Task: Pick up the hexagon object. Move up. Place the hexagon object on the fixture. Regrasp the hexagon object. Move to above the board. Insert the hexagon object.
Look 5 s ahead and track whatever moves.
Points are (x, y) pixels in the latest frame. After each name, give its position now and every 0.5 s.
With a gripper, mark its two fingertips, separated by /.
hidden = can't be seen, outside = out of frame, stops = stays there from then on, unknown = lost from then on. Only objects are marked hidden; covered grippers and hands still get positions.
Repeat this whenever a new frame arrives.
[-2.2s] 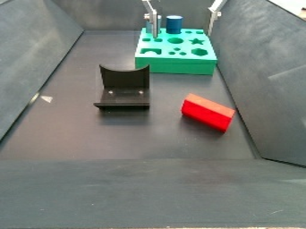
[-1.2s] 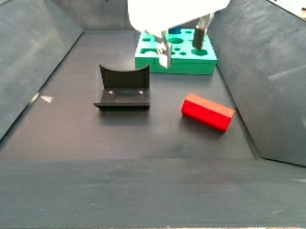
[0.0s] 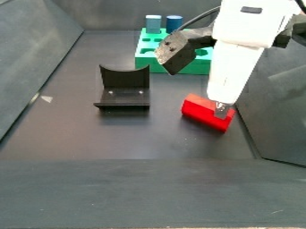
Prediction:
red hexagonal prism: (208, 113) (208, 113) (208, 113) (207, 113) (208, 114) (211, 104) (217, 83) (222, 63) (210, 40) (193, 24) (174, 19)
gripper: (220, 114)/(230, 91) (215, 126)/(225, 103) (213, 129)/(219, 115) (213, 127)/(218, 117) (215, 128)/(219, 117) (218, 117)/(222, 107) (222, 101)/(227, 91) (231, 77)/(235, 68) (232, 51)/(238, 44) (192, 35)/(205, 32) (167, 29)/(183, 28)

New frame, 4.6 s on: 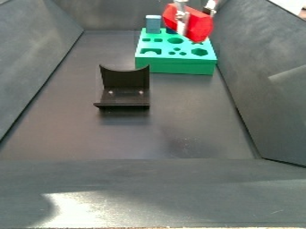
red hexagonal prism: (188, 22) (171, 19) (156, 16) (140, 18) hidden hidden (126, 72) (125, 76) (124, 79) stops
gripper: (188, 33)/(201, 31) (163, 28)/(179, 28) (146, 25)/(163, 26) (129, 30)/(149, 29) (112, 30)/(132, 30) (116, 61)/(133, 60) (116, 88)/(132, 87) (115, 91)/(130, 91) (102, 79)/(138, 78) (97, 54)/(137, 53) (97, 25)/(138, 23)

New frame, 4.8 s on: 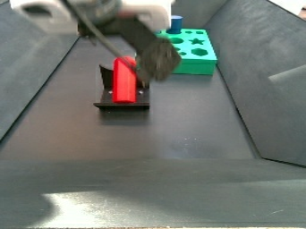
gripper: (96, 40)/(137, 39) (100, 5)/(140, 3) (100, 9)/(140, 5) (100, 10)/(140, 7) (100, 9)/(142, 6) (100, 7)/(143, 5) (99, 7)/(143, 4) (106, 37)/(145, 34) (108, 62)/(144, 60) (109, 77)/(143, 75) (115, 77)/(136, 76)

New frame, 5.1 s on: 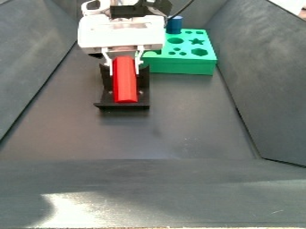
red hexagonal prism: (125, 79) (127, 58) (130, 36) (132, 18) hidden hidden hidden hidden hidden hidden hidden
gripper: (118, 77)/(134, 76) (120, 60)/(137, 59) (122, 35)/(141, 34) (123, 4)/(144, 4) outside outside outside outside outside outside outside

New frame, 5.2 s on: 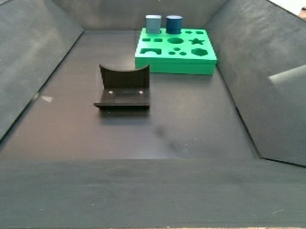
red hexagonal prism: hidden hidden (179, 0) (188, 4) (197, 7) (200, 19) (203, 26) (203, 30) (203, 33) (202, 36) (201, 41)
gripper: outside outside outside outside outside/(204, 1) (193, 14)/(206, 16) (196, 19)/(209, 21) (196, 24)/(209, 26) (196, 26)/(209, 29) (195, 29)/(208, 31) (194, 37)/(206, 40)

